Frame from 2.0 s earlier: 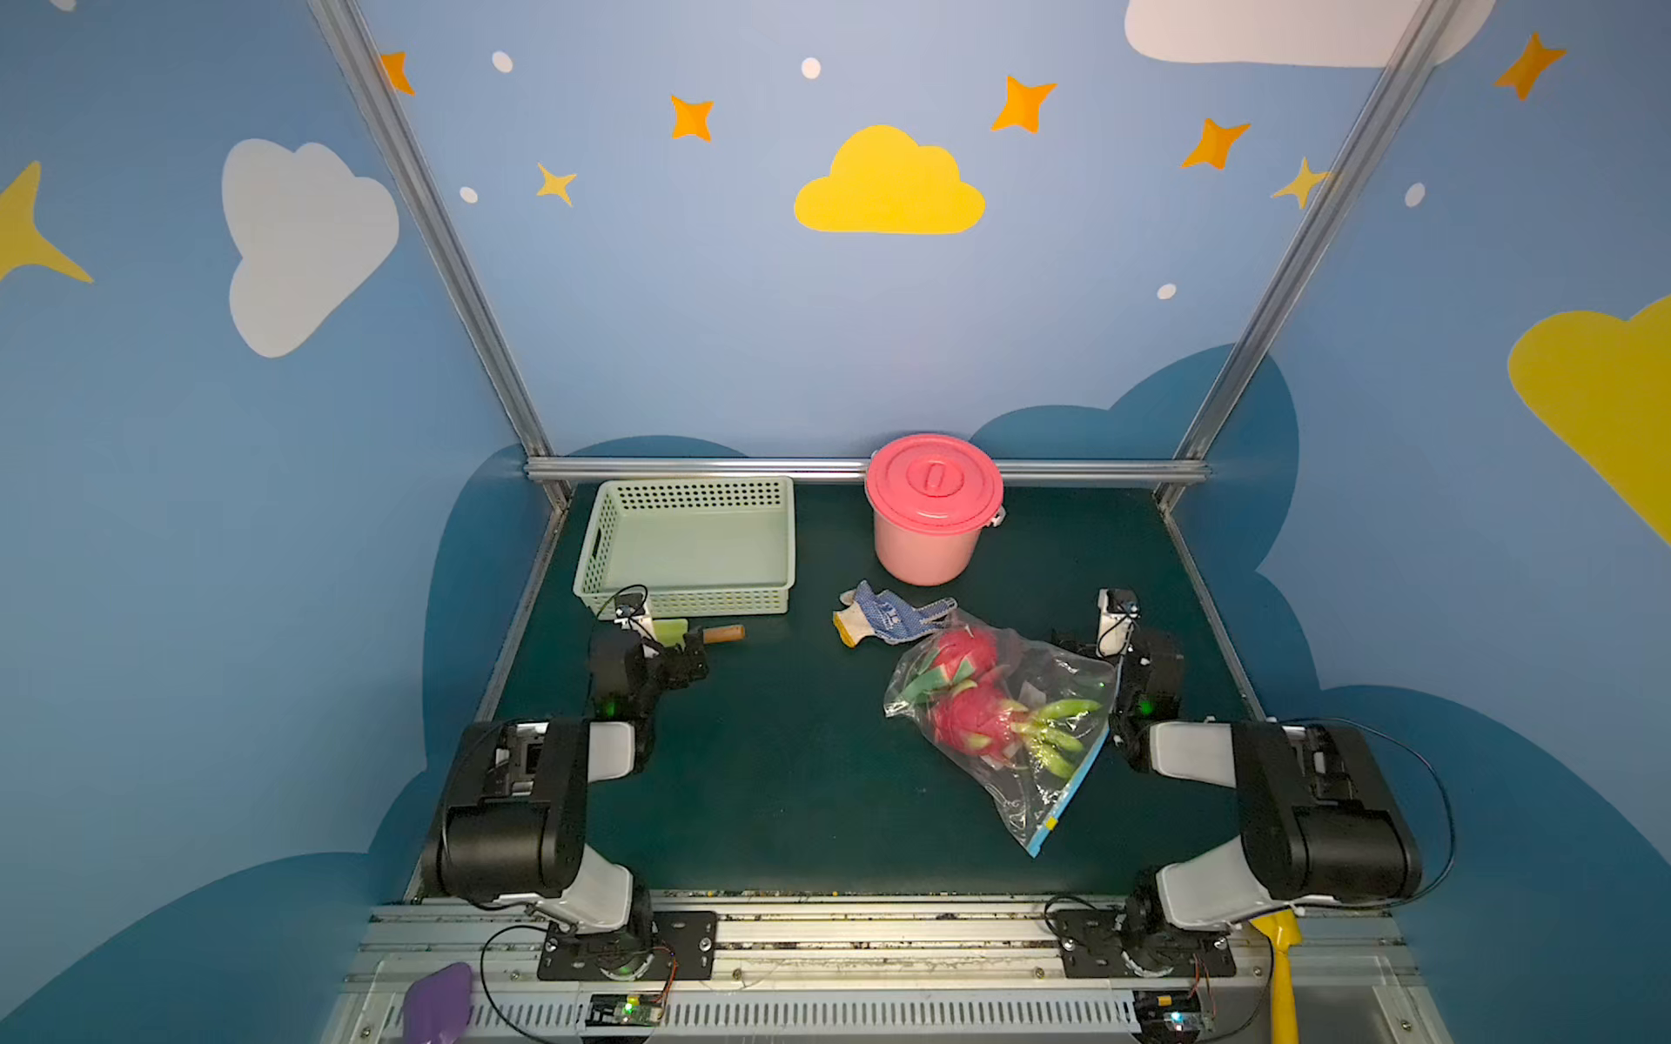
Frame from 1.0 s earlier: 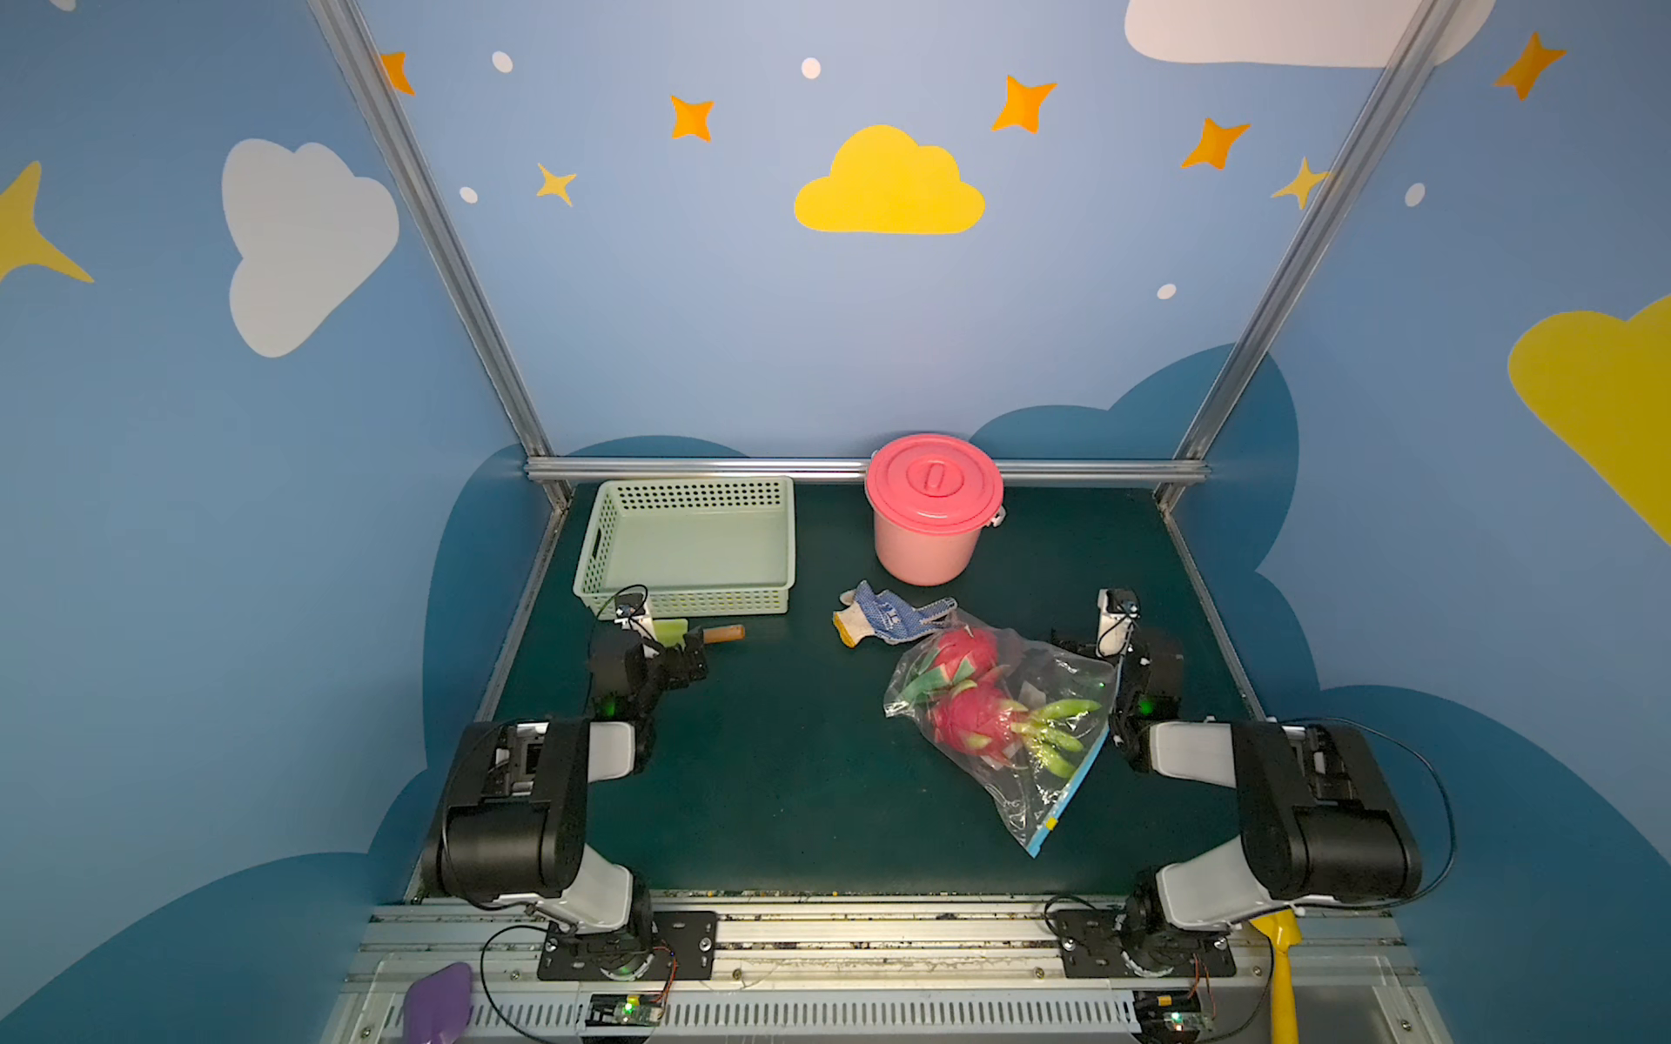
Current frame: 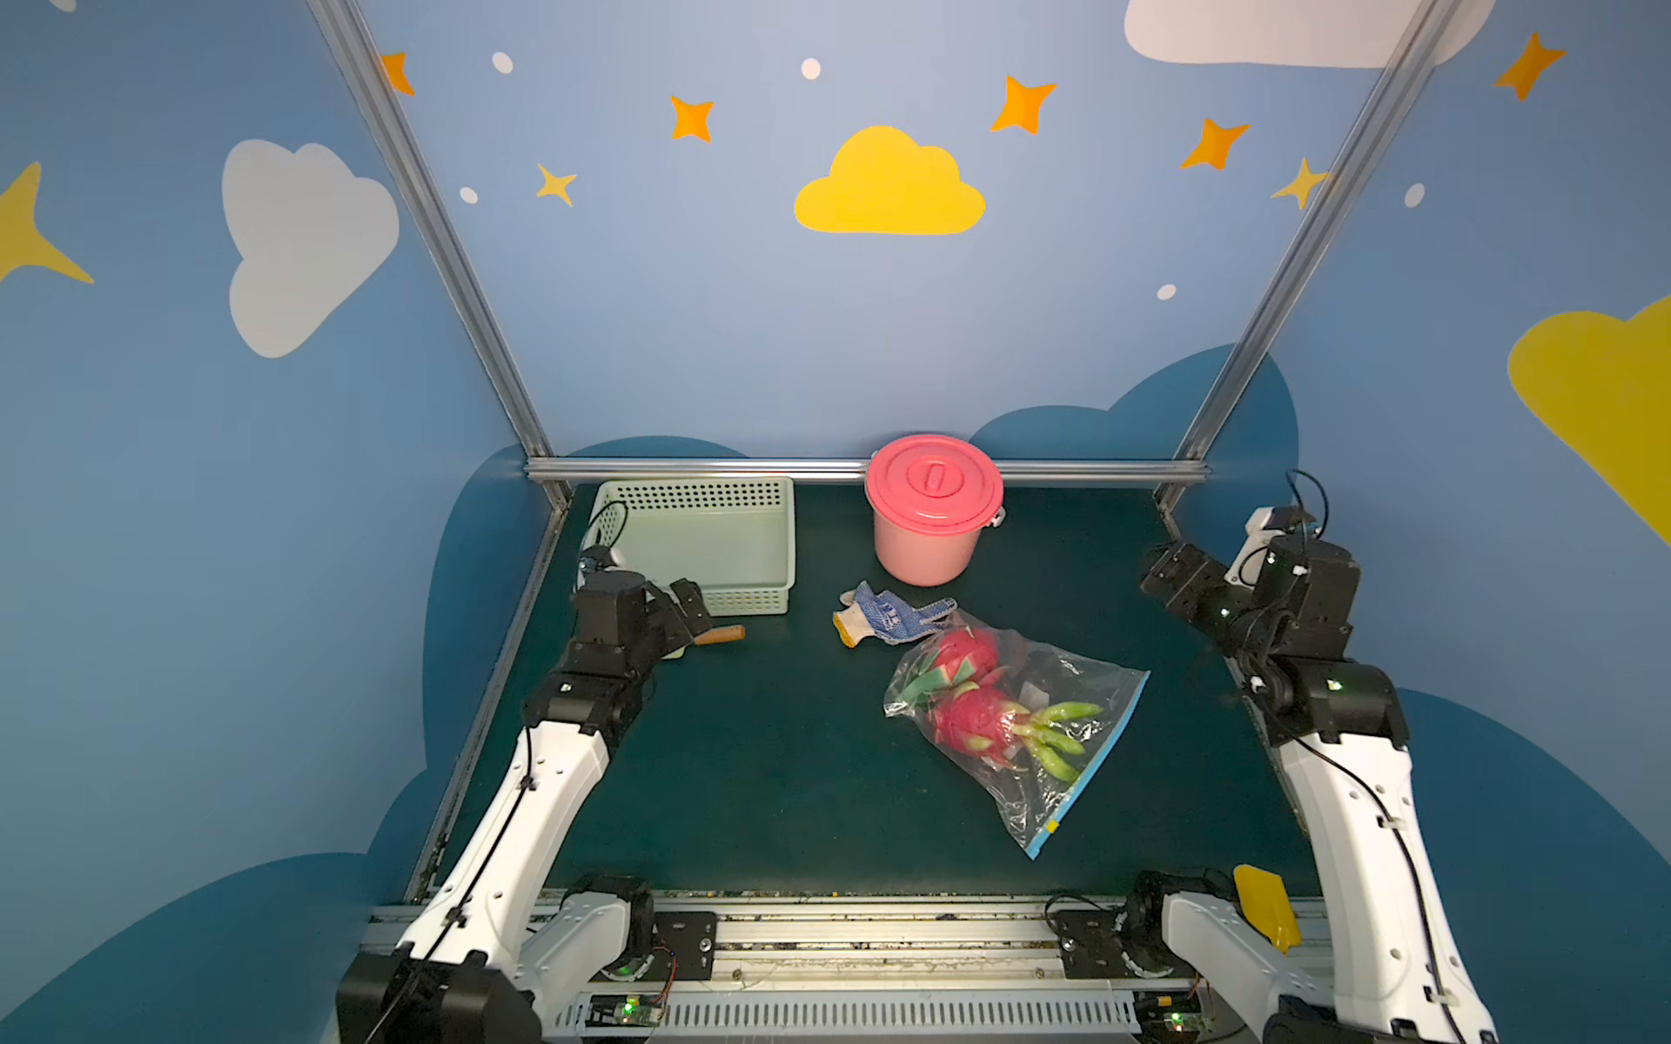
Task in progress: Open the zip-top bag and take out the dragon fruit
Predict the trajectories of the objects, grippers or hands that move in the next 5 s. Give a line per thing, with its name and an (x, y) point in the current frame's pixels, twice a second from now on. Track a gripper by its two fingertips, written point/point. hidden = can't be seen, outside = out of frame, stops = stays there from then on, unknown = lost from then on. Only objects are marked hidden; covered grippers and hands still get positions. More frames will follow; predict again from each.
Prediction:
clear zip-top bag: (1013, 723) (1013, 723) (1012, 722) (1010, 710) (1007, 684) (1003, 663) (991, 663) (985, 663) (978, 659) (954, 664) (924, 677)
pink dragon fruit with green leaves: (995, 723) (995, 723) (993, 723) (992, 715) (998, 695) (1000, 678) (989, 673) (982, 671) (975, 671) (955, 681) (929, 691)
pink dragon fruit with green leaves: (956, 658) (956, 658) (956, 658) (959, 661) (966, 669) (970, 676) (961, 676) (956, 678) (947, 681) (924, 710) (897, 723)
left gripper: (697, 587)/(710, 621) (800, 670)/(802, 710) (844, 722)/(837, 766) (879, 743)/(860, 788) (923, 761)/(894, 809) (957, 768)/(922, 817) (948, 732)/(924, 778) (939, 708)/(922, 748) (927, 684)/(915, 708) (903, 658)/(897, 670) (878, 656)/(874, 666)
right gripper: (1162, 548)/(1144, 585) (1127, 708)/(1109, 737) (1080, 763)/(1074, 786) (1054, 726)/(1055, 739) (1040, 668)/(1043, 682) (1025, 620)/(1030, 636) (1005, 615)/(1010, 631) (995, 615)/(1001, 631) (982, 616)/(1000, 661) (1000, 631)/(1006, 662) (969, 639)/(975, 662)

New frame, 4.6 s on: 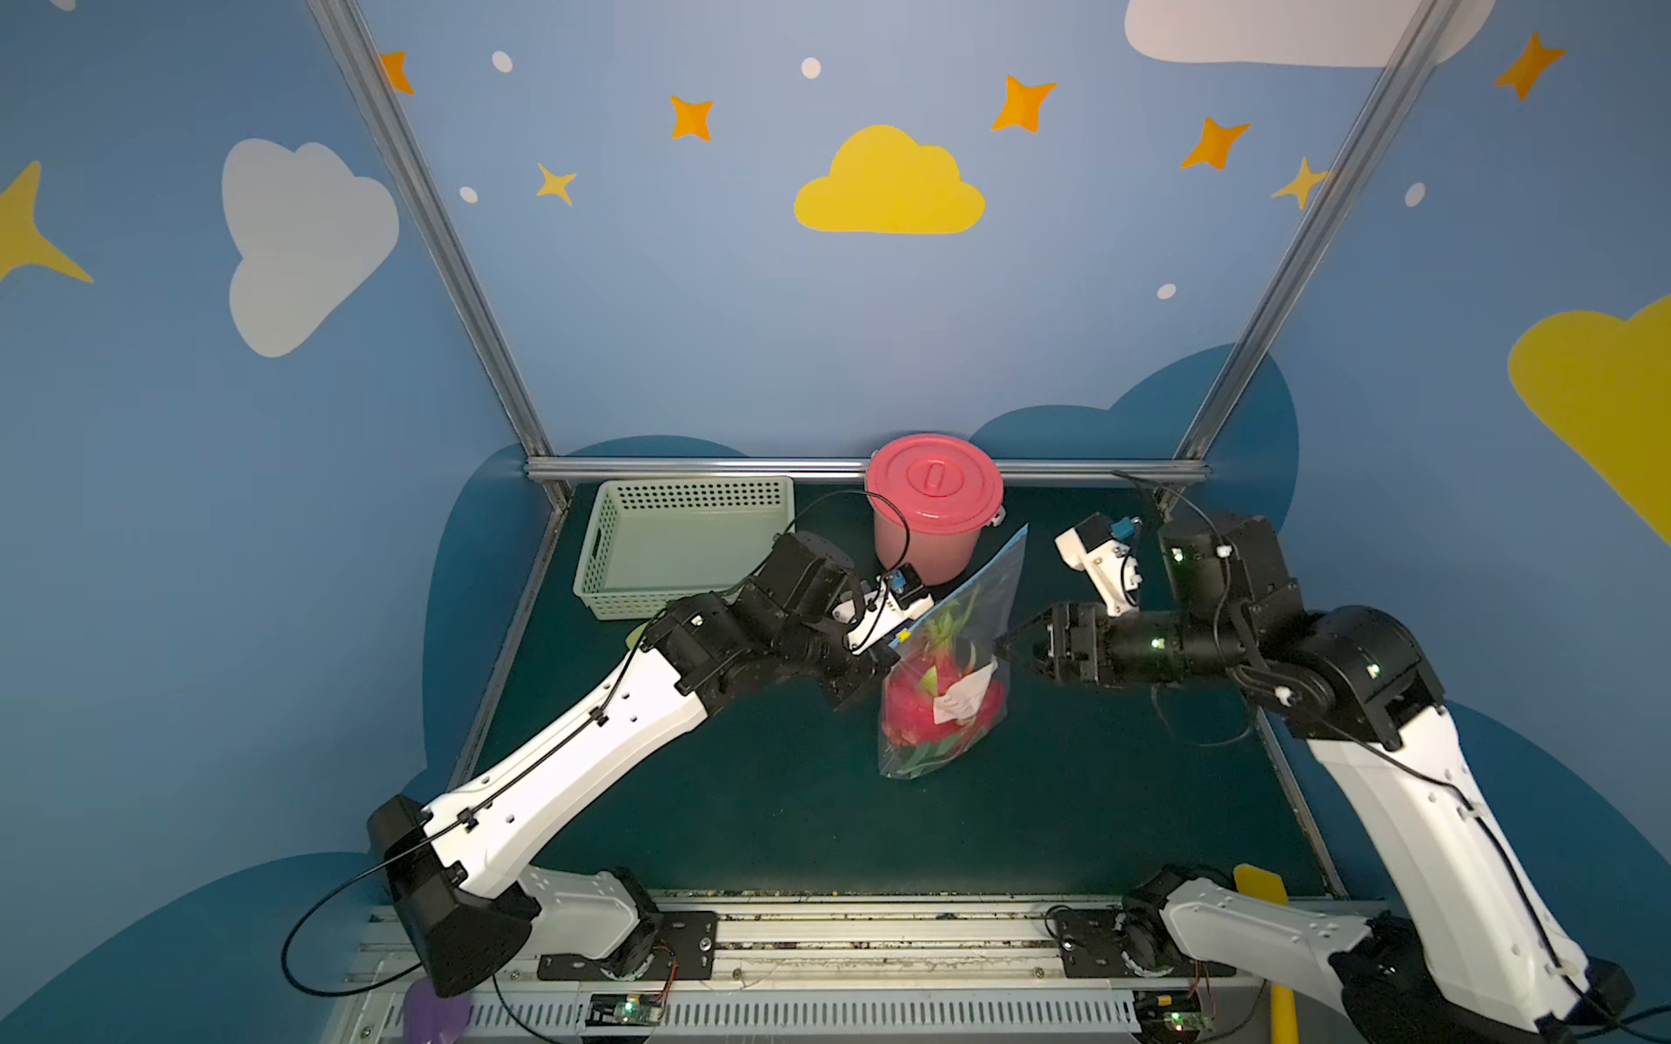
clear zip-top bag: (948, 666) (919, 680) (890, 694) (871, 704) stops
pink dragon fruit with green leaves: (950, 684) (923, 693) (896, 702) (879, 707) (878, 707) stops
pink dragon fruit with green leaves: (919, 718) (891, 725) (863, 732) (846, 736) (846, 736) (844, 736) (845, 736) (848, 736) (852, 736) (858, 736) (880, 736)
left gripper: (898, 652)/(893, 663) (873, 657)/(869, 667) (848, 661)/(845, 671) (833, 663)/(830, 673) stops
right gripper: (1005, 634)/(1008, 660) (960, 640)/(967, 662) (915, 646)/(926, 664) (881, 650)/(894, 665) (863, 650)/(876, 664) (853, 651)/(865, 663) (848, 651)/(857, 661) (845, 650)/(853, 660) (843, 650)/(851, 660) (843, 650)/(851, 658) (864, 642)/(869, 650)

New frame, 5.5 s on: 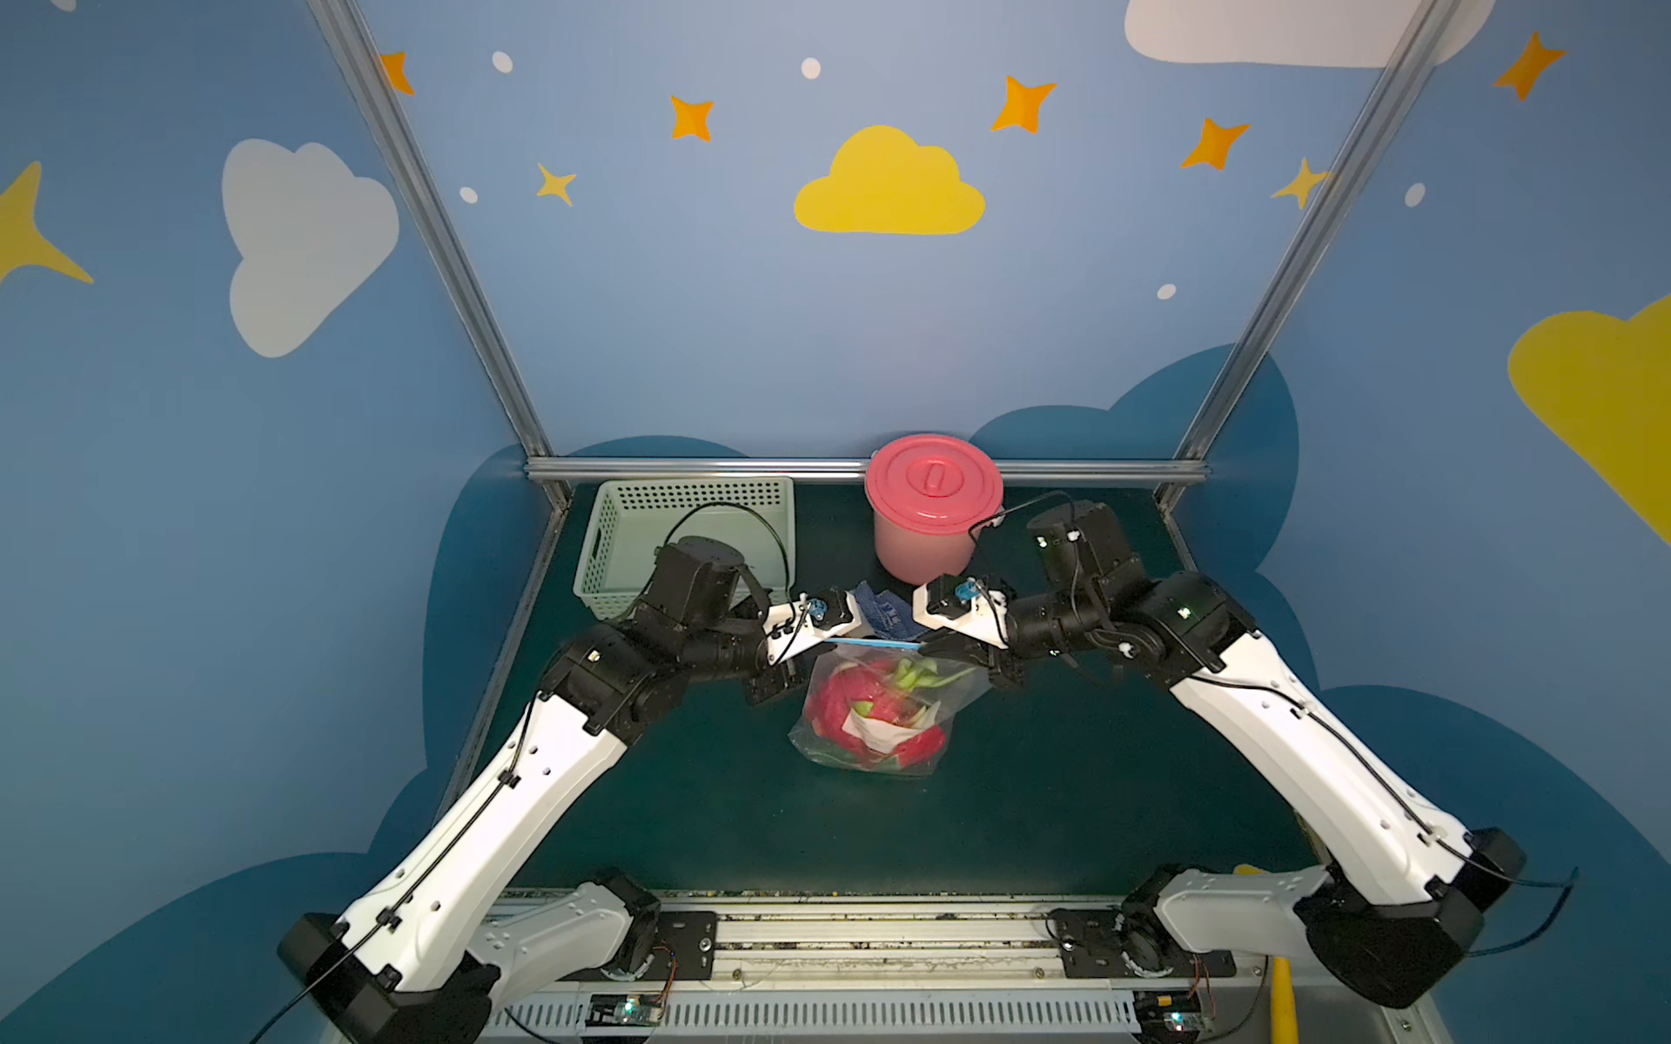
left gripper: (822, 652)/(820, 663) (830, 686)/(828, 697) (816, 660)/(812, 672) (809, 645)/(804, 661) (812, 650)/(807, 672) (816, 656)/(811, 682) (816, 643)/(799, 676) (830, 620)/(804, 651) (837, 617)/(811, 649) (827, 627)/(809, 648) (818, 630)/(806, 642)
right gripper: (922, 642)/(924, 650) (903, 663)/(906, 671) (929, 667)/(932, 675) (954, 671)/(956, 679) (963, 677)/(966, 684) (973, 682)/(975, 690) (972, 683)/(975, 691) (963, 682)/(966, 690) (957, 685)/(959, 693) stops

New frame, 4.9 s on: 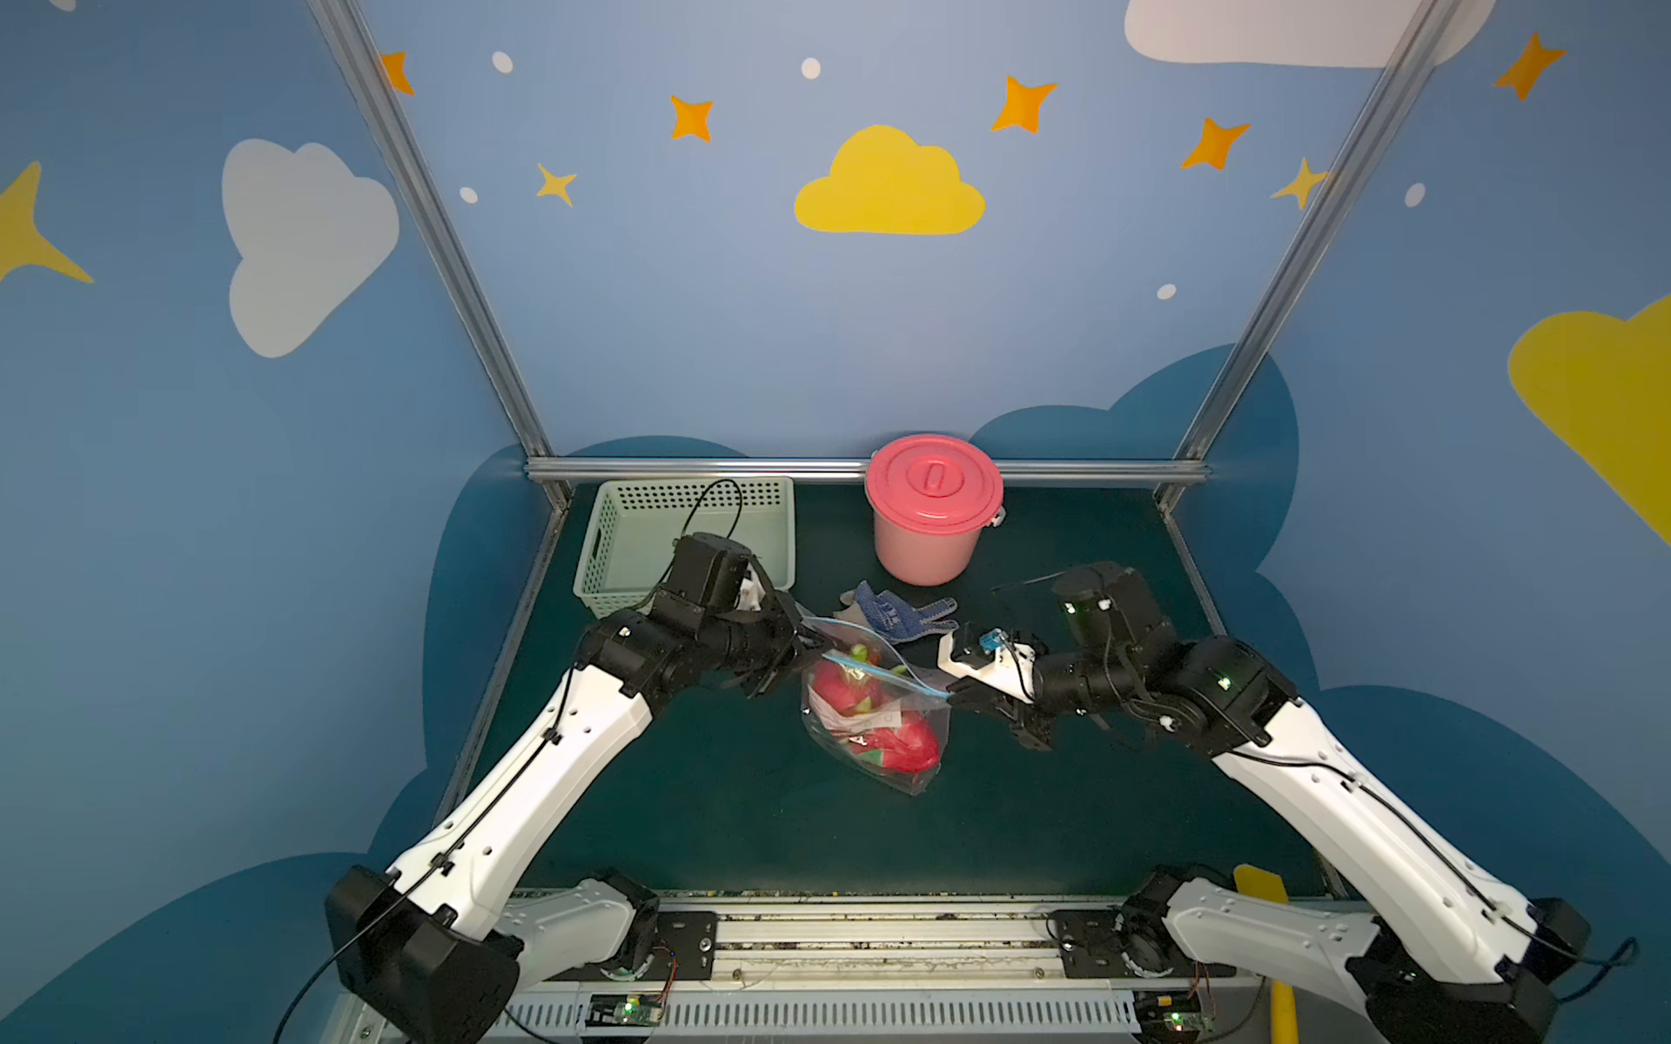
clear zip-top bag: (875, 702) (872, 694) (864, 663) (861, 663) (850, 659) (796, 679) (791, 705) (796, 705) (806, 713) (815, 721) (825, 727)
pink dragon fruit with green leaves: (846, 686) (843, 681) (843, 652) (840, 652) (829, 651) (776, 671) (809, 689) (817, 686) (827, 694) (836, 701) (841, 706)
pink dragon fruit with green leaves: (898, 746) (890, 741) (869, 713) (865, 706) (860, 702) (768, 739) (739, 733) stops
left gripper: (820, 634)/(807, 647) (809, 611)/(802, 621) (849, 572)/(843, 582) (847, 594)/(840, 603) (815, 613)/(807, 621) (773, 595)/(762, 600) (864, 606)/(854, 611) (875, 611)/(864, 616) (892, 629)/(882, 633) (910, 646)/(900, 649) (921, 661)/(910, 664)
right gripper: (950, 689)/(953, 697) (974, 699)/(977, 726) (911, 611)/(932, 637) (901, 604)/(919, 625) (875, 599)/(892, 615) (877, 600)/(893, 619) (919, 626)/(927, 652) (890, 666)/(898, 697) (903, 669)/(911, 698) (916, 673)/(924, 699) (927, 674)/(935, 701)

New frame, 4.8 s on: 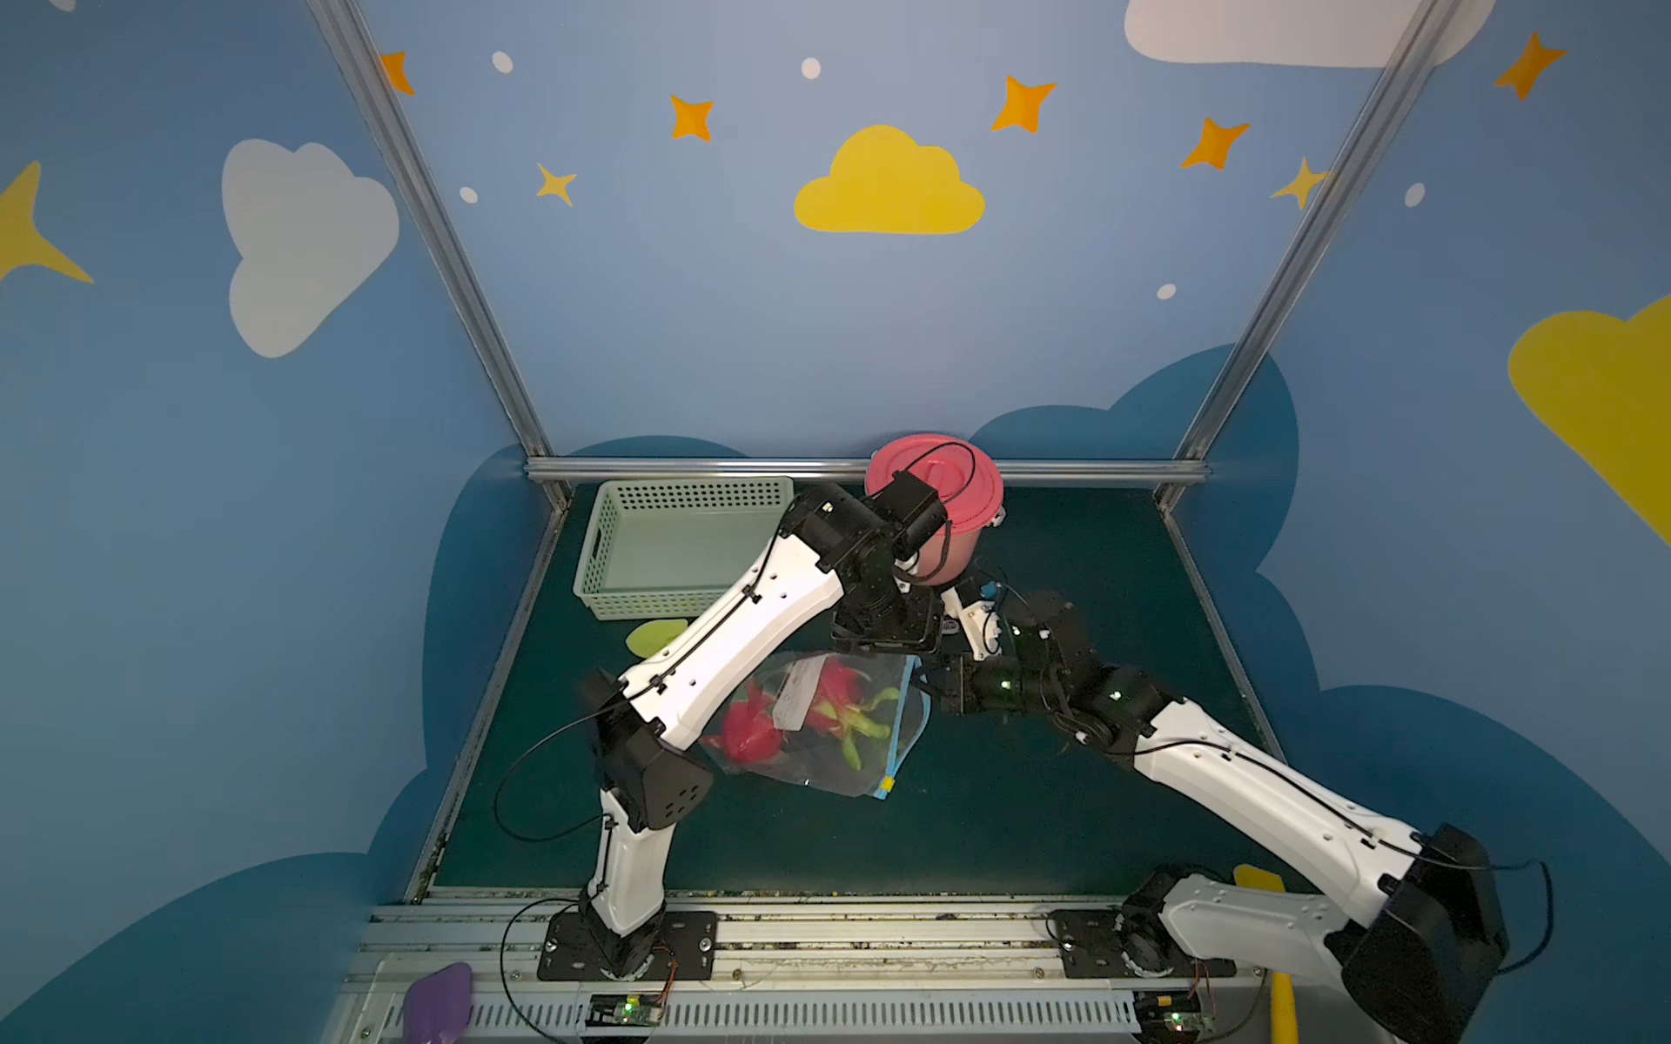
clear zip-top bag: (817, 723) (835, 733) (841, 741) (849, 741) (862, 732) (873, 725) (878, 734) (885, 739) (879, 730) (869, 725) (853, 718)
pink dragon fruit with green leaves: (838, 702) (846, 713) (849, 718) (857, 722) (872, 718) (886, 715) (891, 724) (898, 728) (895, 718) (884, 714) (861, 710)
pink dragon fruit with green leaves: (747, 731) (752, 731) (762, 731) (775, 722) (788, 728) (800, 735) (805, 733) (809, 733) (806, 733) (799, 725) (784, 704)
left gripper: (916, 650)/(906, 652) (927, 679)/(916, 681) (935, 702)/(924, 705) (946, 722)/(935, 724) (936, 697)/(926, 699) (926, 672)/(915, 674) (933, 688)/(923, 690) (945, 694)/(935, 697) (945, 688)/(935, 690) (940, 680)/(930, 682) (927, 670)/(916, 673)
right gripper: (922, 673)/(930, 699) (935, 676)/(943, 702) (990, 705)/(997, 736) (1020, 739)/(1032, 773) (977, 722)/(987, 753) (929, 701)/(938, 730) (939, 717)/(952, 748) (958, 736)/(977, 770) (945, 721)/(962, 755) (926, 709)/(940, 743) (900, 699)/(913, 733)

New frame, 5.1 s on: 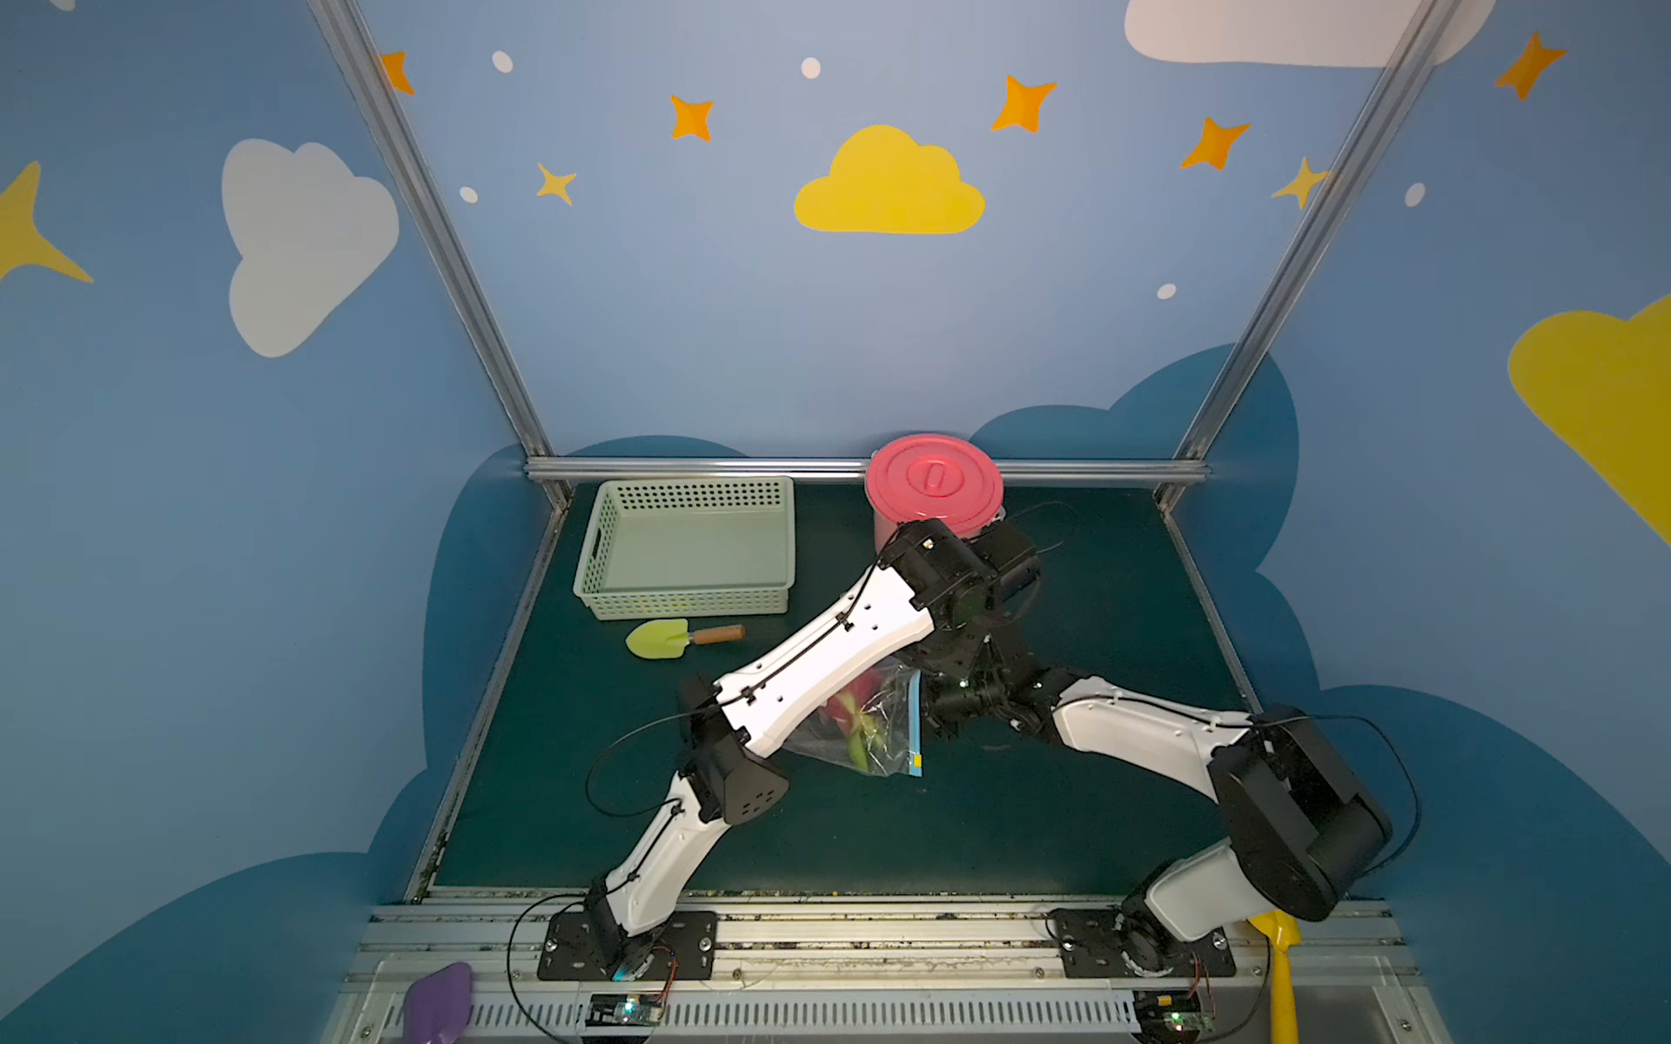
clear zip-top bag: (849, 715) (843, 720) (828, 713) (851, 711) (872, 705) (889, 687) (895, 663) (894, 666) (902, 668) stops
pink dragon fruit with green leaves: (856, 707) (856, 707) (843, 705) (877, 699) (908, 688) (921, 658) (914, 647) stops
pink dragon fruit with green leaves: (781, 699) (776, 694) (762, 679) (799, 696) (835, 710) (855, 714) (856, 712) (857, 709) stops
left gripper: (924, 668)/(914, 671) (924, 673)/(914, 676) (924, 676)/(914, 679) (921, 666)/(911, 668) (919, 655)/(908, 657) (919, 651)/(900, 653) (910, 712)/(885, 753) (920, 698)/(897, 732) (911, 725)/(885, 761) (909, 737)/(882, 776) (913, 743)/(885, 780)
right gripper: (895, 697)/(909, 731) (895, 705)/(911, 739) (880, 705)/(893, 741) (906, 699)/(916, 725) (926, 691)/(934, 705) (938, 670)/(945, 685) (933, 652)/(941, 671) (924, 654)/(932, 672) (922, 668)/(932, 684) (928, 667)/(938, 682) (934, 656)/(945, 674)

